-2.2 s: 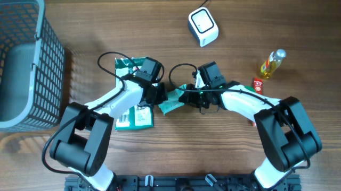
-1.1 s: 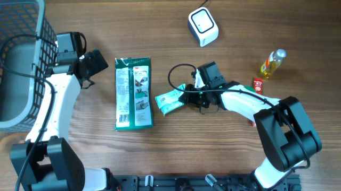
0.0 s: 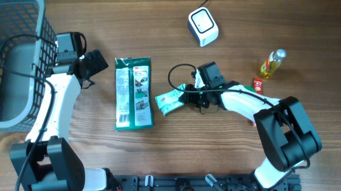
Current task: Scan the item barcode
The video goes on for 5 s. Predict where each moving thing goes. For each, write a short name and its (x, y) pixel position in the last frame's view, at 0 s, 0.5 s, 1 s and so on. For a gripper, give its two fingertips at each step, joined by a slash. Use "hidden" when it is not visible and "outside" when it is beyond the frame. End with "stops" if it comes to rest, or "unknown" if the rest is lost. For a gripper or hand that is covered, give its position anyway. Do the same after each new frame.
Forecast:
small mint-green packet: (172, 99) (174, 92) (208, 14) hidden hidden hidden hidden hidden (201, 48) (201, 110) (207, 116)
robot's right gripper: (180, 100)/(182, 100) (181, 93)/(183, 94) (219, 12)/(222, 11) (216, 7)/(218, 5) (212, 7)/(214, 6) (218, 7)/(220, 5) (205, 20)/(207, 19) (195, 24)/(197, 23) (206, 62)/(208, 61) (206, 109)/(208, 108) (205, 104)/(222, 103)

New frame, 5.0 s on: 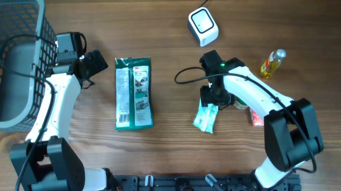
small mint-green packet: (207, 116) (207, 116) (207, 116) (209, 115) (217, 110) (225, 105) stops
robot's left gripper: (77, 74)/(100, 61) (77, 74)/(100, 61) (77, 74)/(100, 61) (77, 74)/(100, 61) (77, 74)/(100, 61) (77, 74)/(100, 61) (77, 74)/(100, 61) (77, 73)/(100, 60) (96, 77)/(97, 76) (115, 98)/(115, 98) (125, 98)/(125, 98)
robot's right gripper: (205, 104)/(222, 103) (195, 93)/(212, 94) (179, 102)/(198, 104) (190, 122)/(201, 122) (205, 115)/(217, 116) (188, 105)/(202, 106) (152, 108)/(171, 105) (156, 107)/(173, 105) stops

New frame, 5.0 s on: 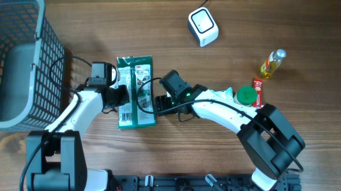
green and white 3M pouch: (136, 92) (136, 92) (143, 91) (151, 90) (153, 93) (156, 97) stops
robot's left gripper: (125, 98)/(125, 98) (115, 93)/(115, 93) (119, 98)/(119, 98) (130, 99)/(130, 99) (130, 98)/(132, 98) (136, 101)/(137, 101) (137, 100)/(138, 100) (138, 101)/(139, 100) (138, 101)/(139, 101) (135, 104)/(136, 104) (136, 100)/(138, 100)
robot's right gripper: (156, 108)/(173, 105) (156, 108)/(173, 105) (157, 108)/(173, 105) (157, 108)/(170, 108) (158, 117)/(174, 118) (170, 101)/(186, 103) (170, 99)/(185, 101) (171, 100)/(186, 102) stops

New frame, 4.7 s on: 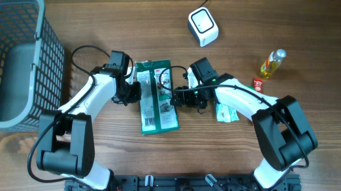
robot's right gripper: (171, 103)/(186, 104) (171, 103)/(186, 104) (171, 103)/(186, 104) (171, 103)/(186, 104) (169, 107)/(181, 109) (163, 115)/(172, 116) (157, 112)/(164, 113) (156, 109)/(162, 111) (160, 109)/(160, 110) (157, 108)/(162, 109) (158, 105)/(163, 107)

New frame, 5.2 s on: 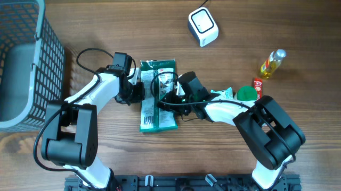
green and white 3M pouch: (158, 96) (159, 96) (159, 96) (159, 96) (176, 66) (196, 29) hidden (202, 15) (201, 16) (201, 16) (194, 32)
robot's left gripper: (142, 99)/(142, 99) (141, 99)/(141, 99) (94, 77)/(118, 69) stops
robot's right gripper: (159, 105)/(164, 107) (163, 106)/(164, 106) (163, 106)/(164, 106) (164, 106)/(164, 107) (169, 90)/(170, 90) (189, 25)/(189, 25) (191, 4)/(191, 4) (195, 1)/(196, 1) (190, 13)/(190, 13) (188, 15)/(188, 15) (200, 28)/(200, 28)

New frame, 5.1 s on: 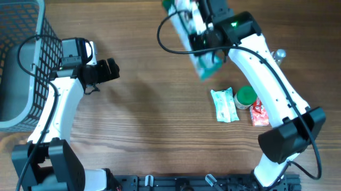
green and white 3M pouch: (193, 36) (189, 65) (187, 82) stops
robot's right gripper: (197, 46)/(198, 46) (187, 82)/(211, 79) (178, 59)/(202, 57) (178, 59)/(202, 57) (178, 58)/(202, 56) (197, 32)/(228, 27) (248, 85)/(282, 73) (273, 111)/(307, 102) (259, 101)/(297, 89) (240, 97)/(270, 91) (235, 101)/(263, 96)

